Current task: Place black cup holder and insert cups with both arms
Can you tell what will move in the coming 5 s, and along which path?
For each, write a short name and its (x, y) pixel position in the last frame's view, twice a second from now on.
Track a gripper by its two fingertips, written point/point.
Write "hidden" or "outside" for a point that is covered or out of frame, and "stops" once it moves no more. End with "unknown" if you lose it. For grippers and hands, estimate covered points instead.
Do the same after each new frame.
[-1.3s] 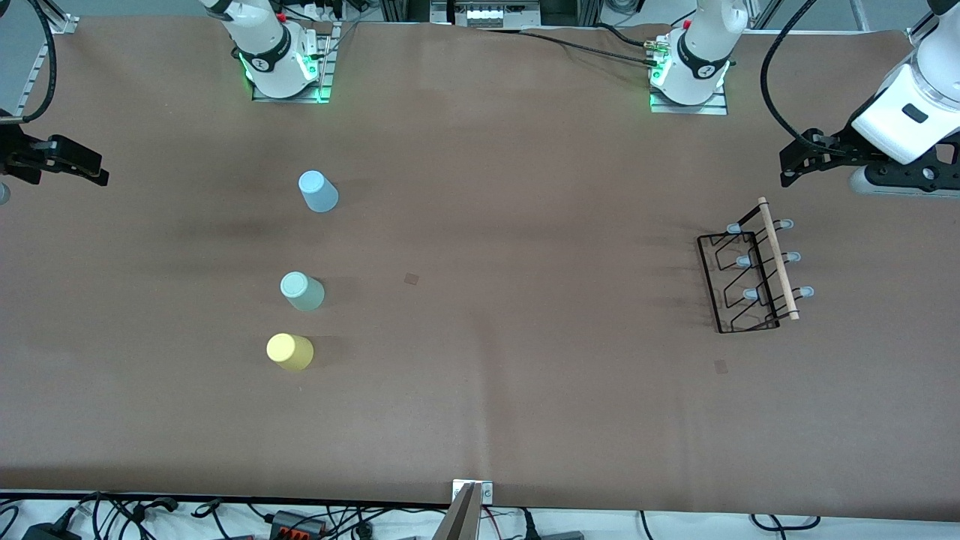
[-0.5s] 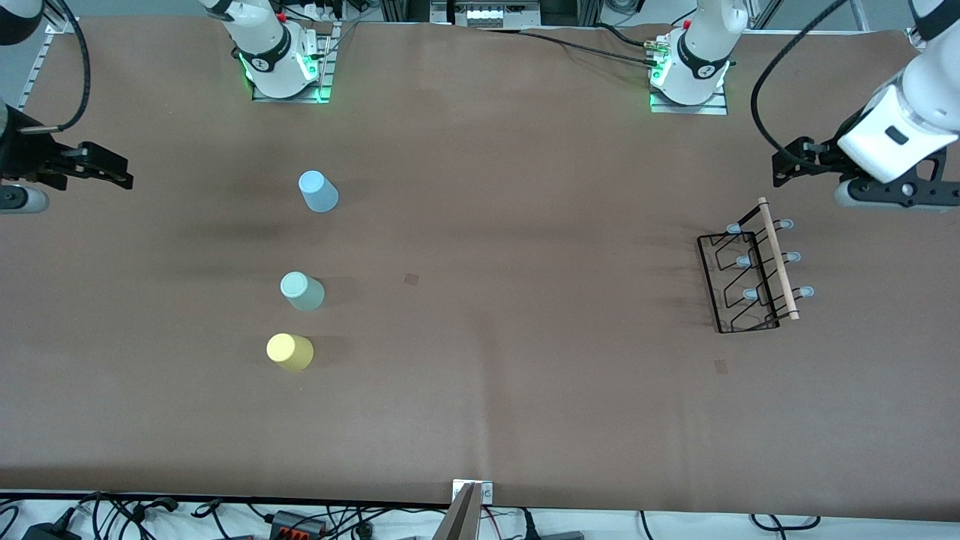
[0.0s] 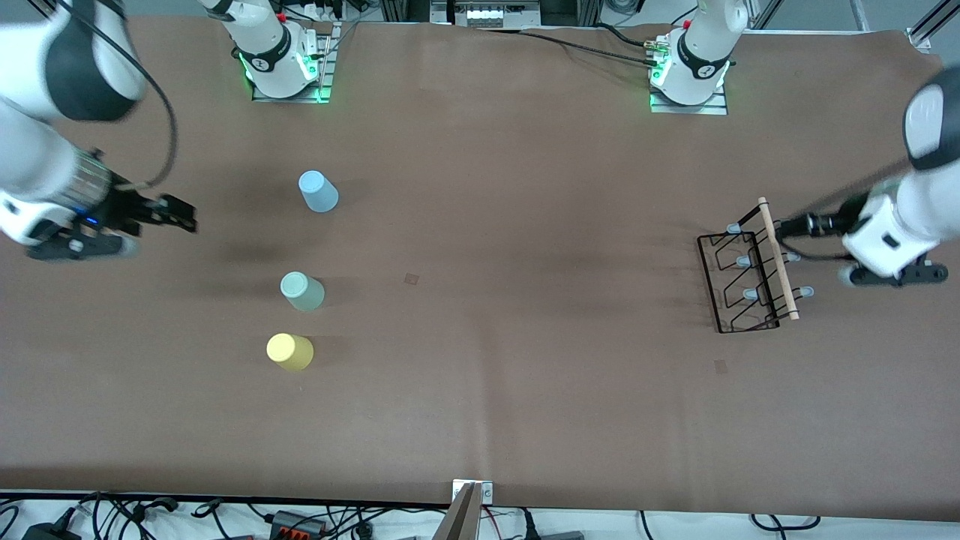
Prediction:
black wire cup holder with wooden handle: (751, 273) (751, 273) (751, 273) (743, 271) (706, 262) (670, 253) (590, 241) (501, 235) (495, 245) stops
pale green cup: (302, 291) (302, 291) (302, 291) (302, 291) (302, 291) (302, 291) (299, 289) (288, 273) (265, 225) (316, 199) (367, 177)
robot's left gripper: (783, 232)/(836, 230) (763, 279)/(809, 276) (765, 273)/(798, 273) (771, 271)/(778, 271) (776, 271)/(784, 271) (724, 257)/(733, 258) (585, 230)/(593, 231) (496, 224)/(504, 225) (487, 235)/(501, 237) (504, 254)/(551, 258) (611, 275)/(664, 283)
robot's right gripper: (138, 231)/(190, 227) (208, 270)/(252, 267) (229, 279)/(272, 278) (243, 284)/(285, 283) (275, 287)/(315, 287) (276, 291)/(315, 291) (285, 294)/(313, 294) (266, 273)/(295, 273) (234, 225)/(268, 225) (245, 220)/(278, 221) (360, 165)/(391, 174)

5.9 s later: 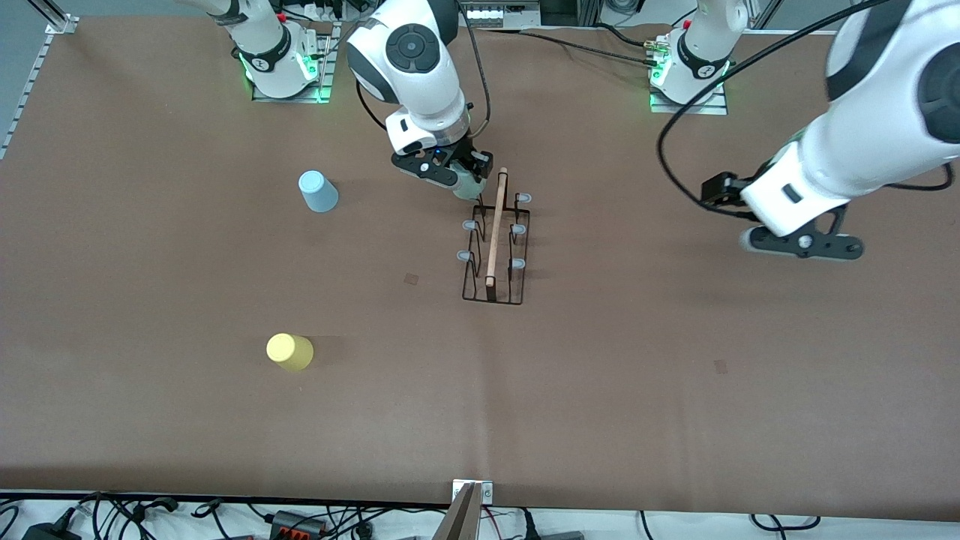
pale green cup: (466, 180) (470, 182) (471, 188) (473, 198) (474, 207) stops
robot's left gripper: (712, 204)/(772, 211) (761, 212)/(820, 218) (778, 191)/(838, 197) (788, 176)/(849, 182) (779, 175)/(840, 183) (777, 176)/(838, 185) (778, 177)/(840, 186) (776, 176)/(838, 185) (752, 169)/(814, 182) (776, 180)/(835, 189) (794, 187)/(855, 194)
robot's right gripper: (451, 169)/(478, 179) (457, 169)/(484, 179) (457, 174)/(485, 184) (458, 180)/(485, 190) (454, 193)/(486, 206) (365, 223)/(408, 233) (231, 276)/(278, 276) (245, 319)/(288, 317) (252, 345)/(293, 342) (264, 353)/(304, 349) (267, 357)/(300, 354)

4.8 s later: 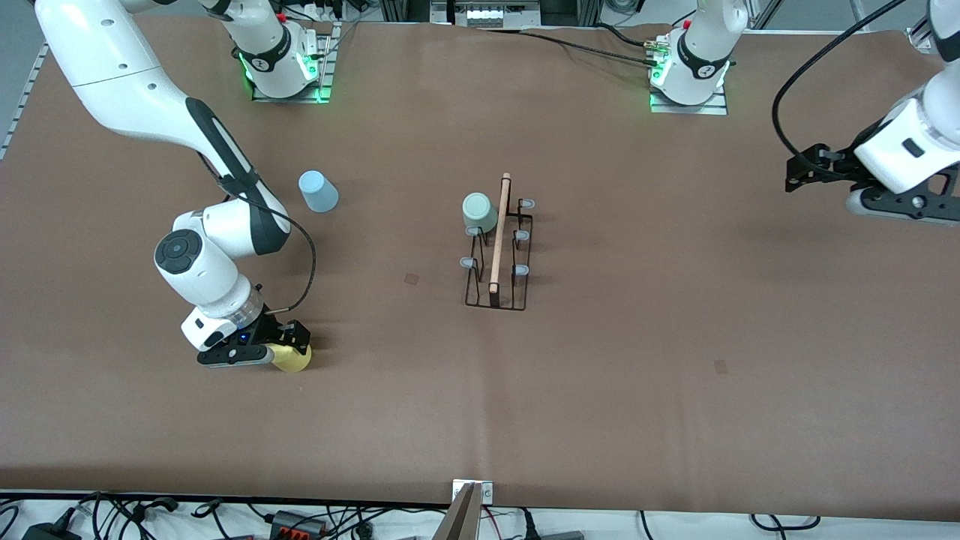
yellow cup: (290, 353) (285, 353) (279, 311) (387, 262) (455, 248) (469, 262) stops
robot's right gripper: (262, 356)/(302, 352) (266, 357)/(295, 354) (251, 311)/(287, 308) (362, 256)/(395, 261) (442, 236)/(473, 244) (448, 258)/(477, 266) (443, 258)/(484, 268) (380, 264)/(425, 278) (173, 228)/(230, 235) (61, 192)/(118, 204) (102, 201)/(160, 206)

